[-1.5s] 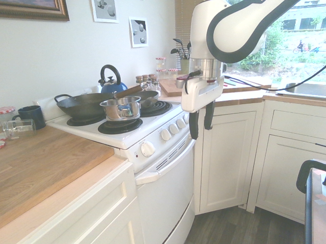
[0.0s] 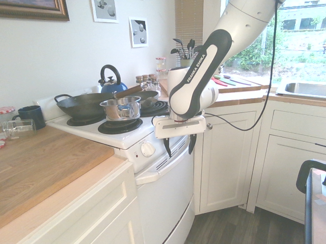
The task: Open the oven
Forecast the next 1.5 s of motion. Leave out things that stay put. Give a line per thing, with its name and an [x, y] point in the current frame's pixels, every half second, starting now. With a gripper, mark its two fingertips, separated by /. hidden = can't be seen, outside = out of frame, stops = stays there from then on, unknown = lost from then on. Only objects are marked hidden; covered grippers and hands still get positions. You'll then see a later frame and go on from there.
white oven door: [166, 190] [166, 190] [168, 192] [175, 202]
robot gripper: [171, 158]/[190, 155] [171, 163]/[190, 161] [177, 166]/[198, 167] [201, 180]/[221, 178]

